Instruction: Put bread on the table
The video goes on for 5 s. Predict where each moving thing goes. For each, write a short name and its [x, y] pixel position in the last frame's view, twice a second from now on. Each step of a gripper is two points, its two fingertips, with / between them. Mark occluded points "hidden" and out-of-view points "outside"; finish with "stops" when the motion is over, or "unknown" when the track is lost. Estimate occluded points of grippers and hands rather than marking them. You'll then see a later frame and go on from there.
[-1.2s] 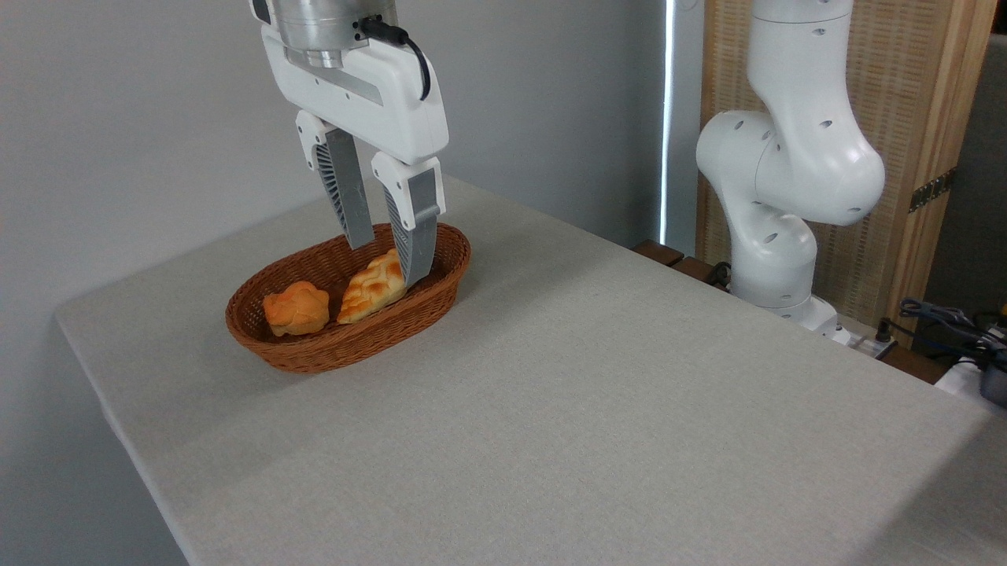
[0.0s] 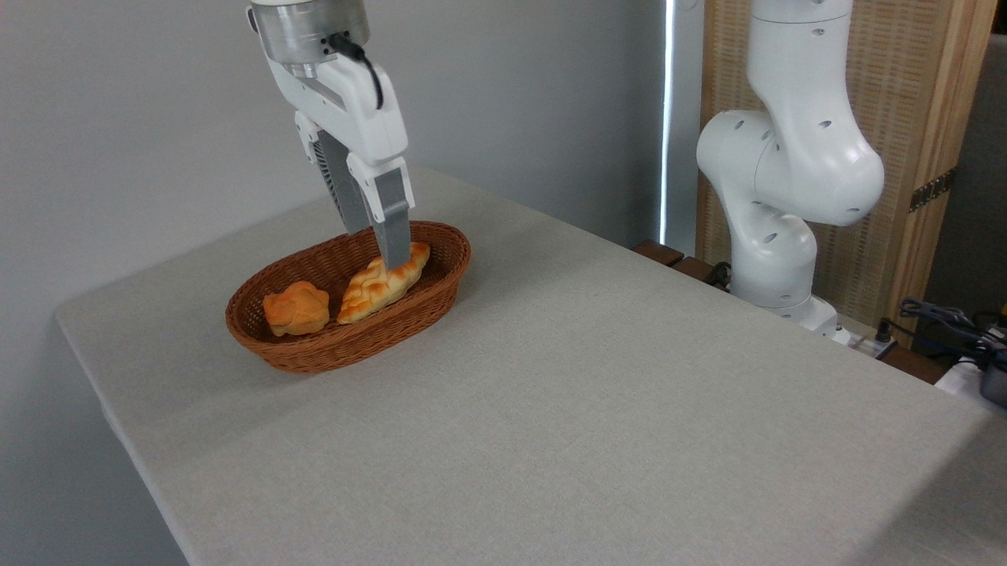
long braided bread: [384, 281] [384, 281] [384, 281] [384, 282] [385, 283] [386, 282] [387, 281] [373, 275] [351, 287] [327, 303] [363, 406]
robot gripper: [359, 245]/[396, 267] [343, 256]/[363, 282] [356, 270]/[387, 294] [358, 259]/[397, 283] [368, 266]/[404, 291] [372, 267]/[404, 291] [376, 269]/[403, 291] [364, 262]/[388, 280] [347, 272]/[369, 292] [327, 286]/[348, 310] [363, 392]/[378, 414]

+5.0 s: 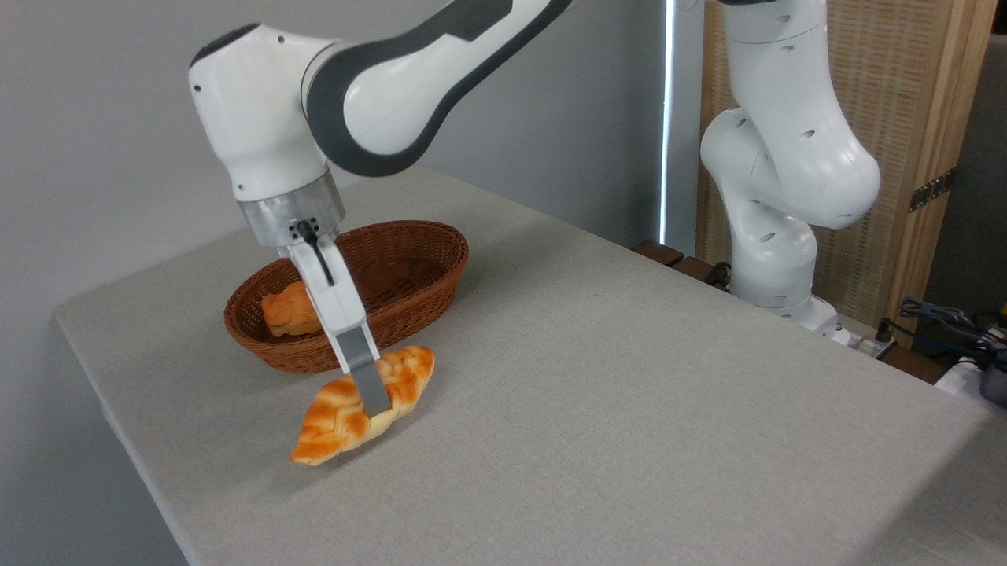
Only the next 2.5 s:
long braided bread: [363, 406] [366, 424] stops
robot gripper: [363, 392]/[378, 414] [360, 398]/[377, 425] [343, 359]/[374, 391] [337, 306]/[387, 340] [365, 278]/[417, 311] [393, 250]/[447, 281]

